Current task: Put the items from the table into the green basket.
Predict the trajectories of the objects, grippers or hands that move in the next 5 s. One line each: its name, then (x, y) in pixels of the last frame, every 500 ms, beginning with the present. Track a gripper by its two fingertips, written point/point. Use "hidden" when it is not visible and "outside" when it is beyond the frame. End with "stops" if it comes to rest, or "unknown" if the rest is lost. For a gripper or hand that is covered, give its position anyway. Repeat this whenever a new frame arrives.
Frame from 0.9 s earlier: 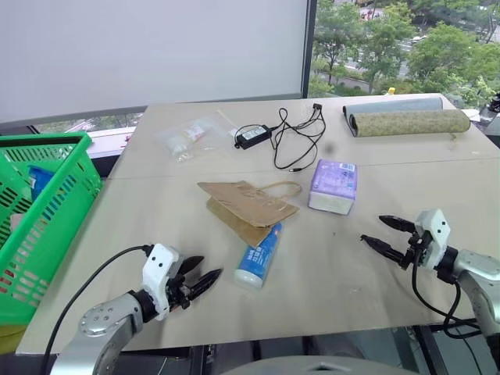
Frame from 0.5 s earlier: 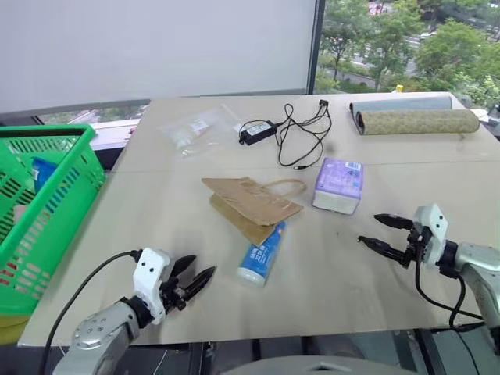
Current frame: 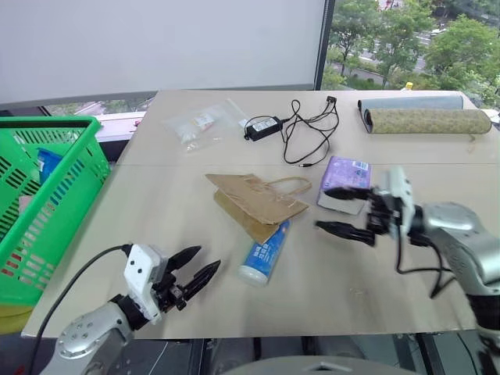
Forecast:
brown paper bag: (258, 204) (266, 202) (264, 157) (436, 153) (441, 159) (443, 161) (445, 163) (451, 162) (470, 174) (457, 171) (448, 168)
blue cylindrical canister: (265, 251) (273, 248) (277, 246) (262, 249) (262, 248) (224, 215) (187, 181) (86, 138) hidden hidden hidden
purple tissue pack: (345, 184) (356, 186) (361, 188) (340, 183) (337, 181) (337, 181) (338, 181) (341, 179) (360, 187) (349, 185) (329, 179)
left gripper: (202, 246)/(221, 260) (198, 237)/(216, 256) (208, 213)/(227, 232) (246, 194)/(262, 211) (254, 230)/(270, 245) (220, 204)/(235, 217) (186, 177)/(199, 189) (92, 141)/(107, 148) (28, 148)/(35, 151) (126, 173)/(136, 194) (191, 181)/(205, 208)
right gripper: (323, 191)/(315, 223) (273, 202)/(264, 227) (287, 165)/(287, 170) (470, 129)/(445, 141) (388, 168)/(366, 195) (360, 170)/(342, 200) (331, 171)/(317, 206) (298, 158)/(289, 195) (302, 150)/(286, 187) (336, 171)/(323, 204) (342, 176)/(332, 201)

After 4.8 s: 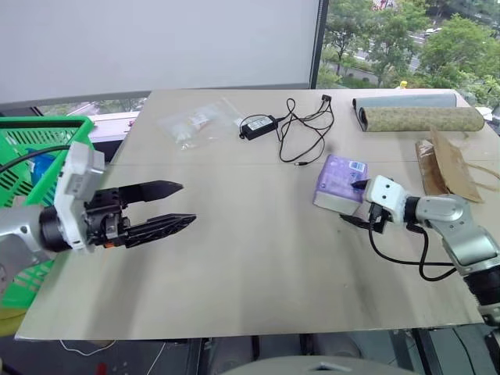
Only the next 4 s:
brown paper bag: (447, 168) (449, 168) (452, 169) (452, 169) (452, 169) (449, 168) (445, 166) (452, 170) (460, 174)
purple tissue pack: (341, 184) (311, 173) (280, 162) (285, 155) (298, 169) (264, 159) (216, 141) (100, 158) (22, 184)
left gripper: (184, 187)/(197, 216) (202, 172)/(216, 196) (221, 157)/(235, 176) (235, 172)/(250, 188) (268, 162)/(282, 195) (238, 152)/(251, 179) (192, 144)/(202, 156) (77, 136)/(81, 148) (30, 131)/(25, 145)
right gripper: (351, 184)/(340, 216) (328, 163)/(321, 180) (305, 141)/(303, 145) (309, 117)/(305, 121) (301, 123)/(298, 127) (307, 131)/(303, 139) (316, 138)/(311, 150) (315, 155)/(309, 177) (315, 167)/(309, 195)

